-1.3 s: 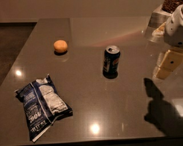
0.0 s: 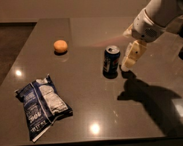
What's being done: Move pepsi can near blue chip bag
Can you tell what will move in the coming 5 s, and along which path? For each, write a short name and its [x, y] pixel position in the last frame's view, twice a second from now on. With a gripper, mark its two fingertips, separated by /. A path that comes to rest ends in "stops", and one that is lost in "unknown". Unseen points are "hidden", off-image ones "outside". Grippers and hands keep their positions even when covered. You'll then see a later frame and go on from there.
blue Pepsi can: [111, 60] [111, 60] [111, 60] [111, 60] [109, 61] [105, 64] [93, 71] [84, 79] [80, 83] [83, 82] [86, 80]
robot gripper: [124, 70]/[124, 34] [117, 69]/[118, 36] [114, 68]/[115, 38] [113, 67]/[114, 42] [111, 65]/[110, 46] [106, 66]/[104, 50] [94, 74]/[91, 56] [86, 83]/[81, 63] [82, 88]/[76, 68] [85, 87]/[79, 66] [88, 86]/[82, 64]

